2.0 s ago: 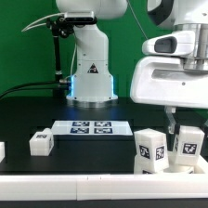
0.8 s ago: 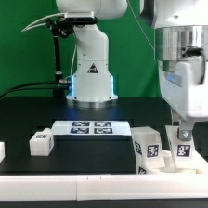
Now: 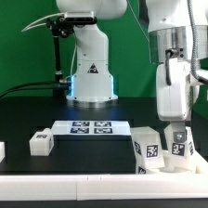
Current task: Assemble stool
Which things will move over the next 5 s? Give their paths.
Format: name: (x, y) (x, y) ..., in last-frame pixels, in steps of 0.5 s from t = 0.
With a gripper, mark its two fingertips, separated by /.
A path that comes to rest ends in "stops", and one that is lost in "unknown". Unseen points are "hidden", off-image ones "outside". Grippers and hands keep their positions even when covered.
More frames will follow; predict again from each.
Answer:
white round stool seat: (166, 166) (166, 166) (166, 166) (166, 166) (166, 166) (166, 166) (166, 166) (163, 166) (159, 166) (165, 164) (166, 164)
white stool leg: (148, 149) (148, 149) (148, 149) (148, 149) (148, 149) (148, 149) (148, 149) (144, 147) (138, 146) (141, 144) (142, 144)
white stool leg: (180, 147) (180, 147) (180, 147) (180, 147) (180, 147) (180, 147) (180, 147) (179, 148) (176, 149) (179, 149) (180, 149)
gripper: (185, 133)/(182, 138) (186, 120)/(205, 126) (180, 123)/outside (167, 127)/outside (170, 127)/(203, 125) (177, 126)/(197, 123) (176, 141)/(192, 135) (177, 138)/(190, 136) (170, 138)/(189, 138) (170, 137)/(192, 141) (172, 137)/(192, 141)

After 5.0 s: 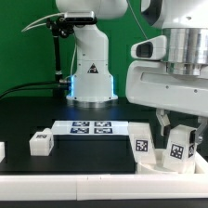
white stool leg: (142, 144) (142, 144) (145, 142) (147, 141) (148, 141) (143, 145) stops
white stool leg: (180, 149) (185, 151) (187, 152) (188, 152) (189, 152) (186, 150) stops
gripper: (172, 137)/(192, 141) (178, 137)/(190, 143) (182, 137)/(184, 142) (193, 137)/(187, 142) (198, 138)/(192, 141) (196, 130)/(205, 134) (189, 127)/outside (173, 126)/outside (165, 130)/(206, 126) (182, 137)/outside (175, 137)/(193, 130)

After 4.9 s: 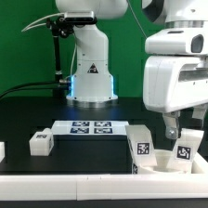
white stool leg: (142, 146) (142, 146) (142, 144) (146, 142) (150, 139) (154, 138) (159, 138) (163, 138) stops
white stool leg: (185, 150) (184, 150) (185, 152) (173, 153) (162, 154) (155, 152) (150, 150) (145, 149) stops
gripper: (176, 136)/(195, 129) (174, 141)/(192, 135) (175, 139)/(191, 137) (164, 138)/(186, 140) (155, 137)/(176, 141) (149, 134)/(160, 140) (149, 132)/(156, 140) (137, 108)/(151, 116) (133, 107)/(147, 115) (104, 112)/(120, 116) (84, 113)/(110, 116)

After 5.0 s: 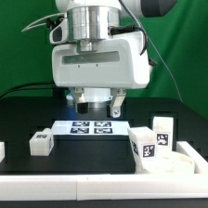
gripper: (84, 113)/(110, 116) (40, 125)/(73, 125) (32, 130)/(66, 128) (15, 131)/(50, 129) (20, 130)/(54, 128) (19, 131)/(53, 129) (16, 125)/(48, 124) (14, 127)/(46, 127) (28, 140)/(60, 142) (27, 141)/(59, 143) (26, 141)/(57, 143)

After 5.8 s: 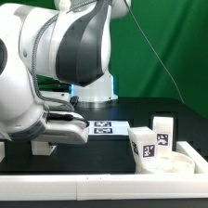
white stool leg: (44, 142) (55, 116) (68, 107) (84, 94) (125, 90) (157, 90) (172, 97) (176, 105) (177, 112) (180, 123) (184, 134)
gripper: (33, 141)/(49, 143) (47, 109)/(65, 110) (45, 112)/(62, 113) (76, 75)/(97, 76) (102, 78)/(124, 78) (148, 73)/(172, 71) (181, 83)/(204, 81) (163, 89)/(185, 89) (163, 92)/(185, 92) (171, 110)/(192, 110) (173, 118)/(194, 118)

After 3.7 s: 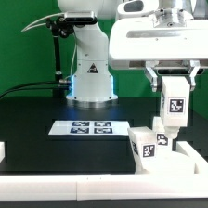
white stool leg: (175, 105) (178, 116) (182, 127) (185, 136) (188, 138) (189, 140) (188, 144) (187, 144) (185, 144) stops
gripper: (163, 89)/(185, 89) (169, 99)/(190, 99) (171, 113)/(191, 113) (175, 120)/(196, 120) (178, 120)/(199, 121) (178, 123)/(199, 123) (178, 127)/(199, 128) (174, 127)/(200, 128) (167, 127)/(206, 128) (167, 127)/(206, 128) (154, 114)/(197, 113)

